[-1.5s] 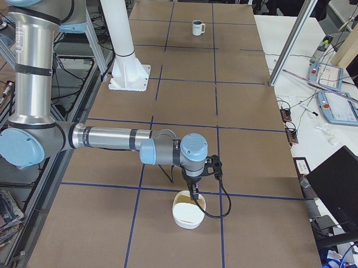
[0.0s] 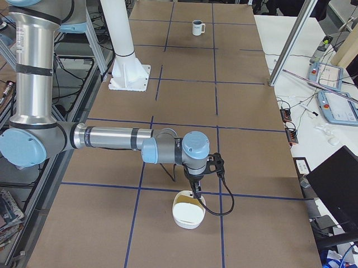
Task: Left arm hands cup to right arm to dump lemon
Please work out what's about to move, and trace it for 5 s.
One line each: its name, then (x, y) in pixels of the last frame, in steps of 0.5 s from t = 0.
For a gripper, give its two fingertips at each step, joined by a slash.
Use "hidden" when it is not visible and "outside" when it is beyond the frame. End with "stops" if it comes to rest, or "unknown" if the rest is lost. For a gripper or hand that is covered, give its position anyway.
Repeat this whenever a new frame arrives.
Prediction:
white mug: (197, 28) (197, 28) (197, 28) (197, 28) (197, 28) (197, 28) (198, 26) (201, 24) (208, 24) (211, 27) (210, 34)
robot's left gripper: outside/(200, 4) (199, 10)/(198, 15) (199, 18)/(198, 24) (198, 22)/(197, 27) (197, 25)/(197, 27) (197, 25)/(197, 27) (196, 24)/(196, 24) (199, 21)/(199, 21) (205, 20)/(205, 20) (208, 22)/(209, 22) (206, 29)/(206, 30)
robot's right gripper: (192, 174)/(196, 194) (192, 174)/(196, 194) (192, 174)/(195, 193) (192, 174)/(195, 194) (191, 174)/(195, 194) (191, 174)/(194, 194) (192, 173)/(195, 193) (202, 162)/(210, 179) (217, 129)/(230, 143) (220, 94)/(233, 105) (207, 67)/(219, 75)

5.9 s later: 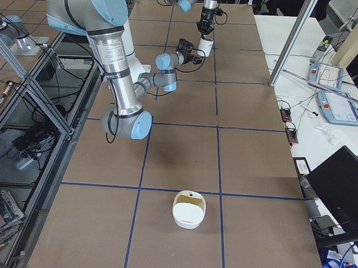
white mug: (205, 46) (201, 50) (200, 51) (198, 51) (197, 51) (196, 52) (195, 53) (202, 60) (207, 72) (204, 92) (202, 112)
robot's left gripper: (201, 43)/(201, 43) (196, 46)/(197, 47) (194, 48)/(194, 48) (193, 47)/(193, 48) (193, 47)/(193, 47) (191, 44)/(195, 46) (192, 39)/(199, 43) (195, 42)/(199, 46) (201, 35)/(200, 41) (201, 25)/(199, 30) (199, 19)/(198, 25)
robot's right gripper: (192, 51)/(202, 58) (192, 53)/(202, 58) (192, 53)/(202, 58) (192, 53)/(202, 58) (192, 53)/(202, 58) (190, 54)/(200, 59) (190, 56)/(200, 61) (195, 59)/(203, 65) (206, 72)/(213, 80) (210, 90)/(216, 99) (201, 112)/(206, 123)

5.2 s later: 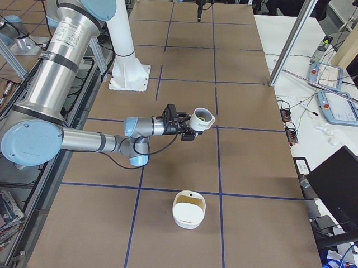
white mug: (201, 121) (195, 141) (190, 160) (191, 165) (192, 171) (192, 176) (190, 177) (189, 178) (189, 177) (190, 174) (192, 171)
yellow-green lemon: (201, 119) (195, 140) (190, 158) hidden hidden hidden hidden hidden hidden hidden hidden
robot's right gripper: (198, 120)/(203, 133) (191, 137)/(194, 154) (190, 147)/(191, 164) (196, 153)/(194, 165) (196, 160)/(194, 167) (195, 168)/(194, 168) (193, 170)/(192, 167) (191, 171)/(189, 167) (190, 171)/(189, 167) (190, 165)/(189, 168) (193, 158)/(192, 168)

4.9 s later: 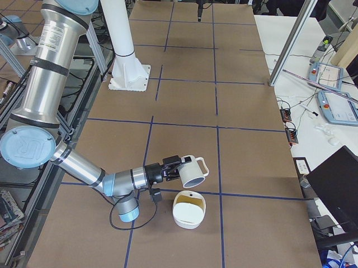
white mug: (191, 172) (198, 167) (208, 149) (220, 125) (232, 101) (225, 86) (215, 72) (210, 64) (208, 61) (206, 59) (205, 58)
robot's left gripper: (199, 19)/(198, 24) (199, 19)/(198, 25) (199, 19)/(198, 25) (199, 21)/(197, 26) (199, 26)/(197, 31) (203, 32)/(201, 37) (205, 34)/(204, 40) (206, 36)/(208, 41) (206, 41)/(210, 45) (204, 47)/(207, 50) (203, 48)/(205, 52)
robot's right gripper: (192, 159)/(191, 169) (196, 153)/(196, 167) (208, 141)/(207, 159) (219, 126)/(220, 144) (226, 102)/(232, 115) (220, 80)/(227, 87) (208, 73)/(216, 76) (205, 68)/(211, 72) (203, 62)/(208, 66) stops

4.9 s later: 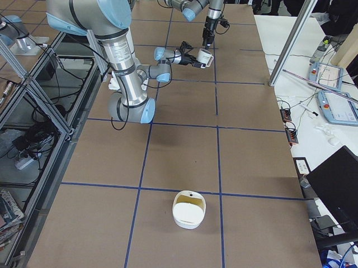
white mug: (205, 58) (204, 57) (204, 57) (204, 56) (204, 56) (204, 56) (208, 58) (217, 54) (218, 43) (217, 33) (208, 25)
robot's left gripper: (203, 48)/(205, 52) (202, 49)/(204, 52) (201, 51)/(203, 53) (201, 52)/(202, 53) (201, 53)/(201, 53) (201, 53)/(201, 53) (203, 54)/(203, 54) (216, 50)/(217, 50) (220, 40)/(220, 41) (216, 29)/(216, 29) (207, 22)/(207, 22)
robot's right gripper: (201, 61)/(206, 66) (200, 59)/(205, 64) (200, 59)/(205, 63) (200, 59)/(205, 63) (200, 59)/(205, 63) (199, 58)/(204, 63) (199, 59)/(204, 64) (199, 60)/(204, 65) (202, 56)/(207, 61) (212, 63)/(219, 69) (220, 82)/(227, 90)

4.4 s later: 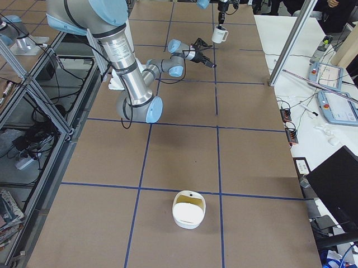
white mug: (219, 35) (210, 27) (204, 26) (200, 28) (198, 29) stops
robot's left gripper: (218, 32)/(218, 32) (208, 23)/(208, 23) (203, 21)/(203, 21) (199, 25)/(199, 25) (197, 27)/(197, 27) (196, 27)/(196, 27) (194, 25)/(193, 28) (196, 12)/(194, 16) outside outside outside
robot's right gripper: (210, 61)/(216, 67) (219, 78)/(226, 85) (224, 96)/(230, 107) (223, 116)/(230, 130) (220, 126)/(226, 141) (218, 129)/(224, 144) (216, 135)/(222, 151) (204, 152)/(209, 169) (187, 172)/(190, 191) (184, 170)/(187, 189) (184, 168)/(187, 188)

